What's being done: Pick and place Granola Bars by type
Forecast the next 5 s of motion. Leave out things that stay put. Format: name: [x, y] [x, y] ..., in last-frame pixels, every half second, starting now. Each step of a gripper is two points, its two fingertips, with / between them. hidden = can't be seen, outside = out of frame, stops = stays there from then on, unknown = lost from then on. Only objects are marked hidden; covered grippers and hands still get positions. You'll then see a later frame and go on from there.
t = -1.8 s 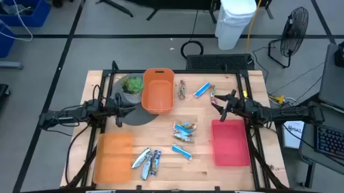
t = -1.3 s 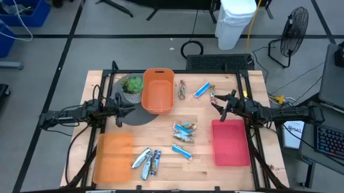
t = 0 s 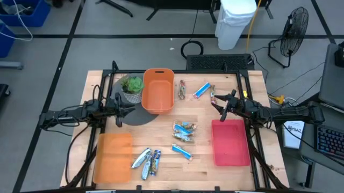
robot's right gripper: [211, 105]/[214, 98] [211, 105]/[214, 98] [211, 105]/[214, 98] [211, 105]/[214, 98] [211, 105]/[214, 98] [211, 105]/[214, 98] [211, 105]/[214, 98] [211, 104]/[214, 97] [212, 101]/[215, 95] [211, 99]/[214, 94] [214, 87]/[219, 82]

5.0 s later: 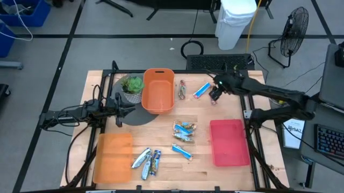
multicolored granola bar: [213, 95] [213, 95] [213, 95] [212, 94] [199, 95] [187, 98] [180, 103] [179, 102] [181, 100] [184, 97] [184, 96]
robot's left gripper: [135, 106]/[135, 109] [135, 106]/[135, 109] [135, 106]/[135, 109] [135, 106]/[135, 109] [135, 106]/[135, 109] [131, 101]/[131, 104] [133, 100]/[133, 103] [137, 96]/[137, 98] [168, 91]/[169, 94] [173, 88]/[174, 92] [176, 88]/[178, 91]
robot's right gripper: [214, 87]/[219, 82] [215, 99]/[220, 95] [212, 103]/[217, 100] [211, 102]/[212, 101] [204, 99]/[204, 99] [191, 107]/[191, 107] [186, 110]/[186, 110] [184, 107]/[184, 107] [186, 105]/[186, 105] [189, 103]/[189, 103] [189, 102]/[189, 102]

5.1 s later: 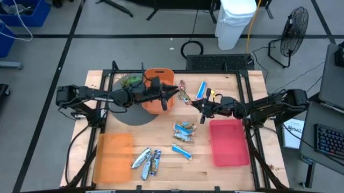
multicolored granola bar: [184, 96] [184, 96] [185, 96] [185, 96] [185, 96] [184, 96] [180, 97] [165, 97] [153, 97] [153, 99] [155, 102]
robot's left gripper: [179, 88]/[180, 92] [178, 84]/[181, 91] [181, 84]/[184, 90] [185, 84]/[187, 90] [185, 85]/[187, 91] [186, 89]/[187, 90] [182, 89]/[182, 90] [162, 90]/[162, 90] [154, 91]/[155, 92] [154, 92]/[154, 92] [155, 94]/[156, 97]
robot's right gripper: [189, 102]/[189, 102] [189, 102]/[189, 102] [189, 102]/[189, 102] [189, 102]/[189, 102] [189, 102]/[189, 102] [189, 102]/[189, 102] [192, 104]/[193, 97] [203, 102]/[206, 93] [209, 105]/[211, 96] stops

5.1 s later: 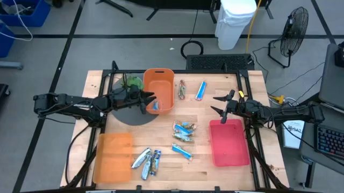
robot's right gripper: [210, 106]/[213, 98] [210, 105]/[213, 98] [209, 96]/[212, 89] [200, 92]/[203, 87] [195, 89]/[200, 86] [178, 95]/[179, 95] [182, 91]/[182, 91] [195, 96]/[195, 96] [192, 103]/[193, 100] [194, 103]/[197, 96] [195, 106]/[197, 100]

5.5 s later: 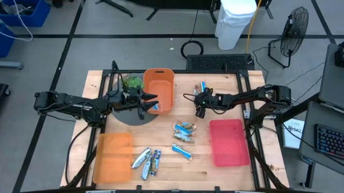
blue and green granola bar: [196, 95] [197, 94] [189, 98] [184, 102] [183, 105] stops
robot's left gripper: [158, 96]/[158, 101] [158, 96]/[158, 101] [158, 96]/[158, 101] [160, 98]/[161, 103] [172, 103]/[172, 109] [178, 103]/[180, 110] [179, 101]/[181, 107] [183, 103]/[185, 109] [185, 102]/[186, 108] [185, 103]/[186, 105] [186, 104]/[186, 104]
robot's right gripper: [195, 105]/[197, 98] [192, 103]/[194, 100] [189, 100]/[189, 100] [184, 106]/[184, 106] [187, 107]/[187, 107] [189, 103]/[189, 103] [189, 103]/[189, 103] [189, 103]/[189, 103] [189, 103]/[189, 103] [189, 103]/[189, 103] [190, 102]/[191, 100]

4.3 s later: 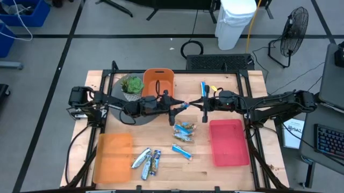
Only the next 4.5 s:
blue and green granola bar: [182, 108] [182, 108] [180, 107] [171, 105] [161, 103] [160, 101] [161, 98] [163, 90] [165, 92] [168, 94]
robot's left gripper: [185, 102]/[186, 107] [186, 104]/[186, 104] [184, 103]/[184, 103] [166, 92]/[166, 92] [160, 98]/[160, 98] [163, 101]/[163, 101] [164, 93]/[164, 93] [165, 84]/[165, 84] [165, 84]/[167, 86] [169, 96]/[170, 100]
robot's right gripper: [189, 103]/[189, 103] [189, 102]/[189, 102] [198, 99]/[200, 92] [207, 101]/[209, 94] [210, 100]/[212, 94] [210, 100]/[212, 94] [210, 100]/[212, 94] [210, 100]/[212, 94] [209, 100]/[212, 95] [210, 97]/[213, 92]

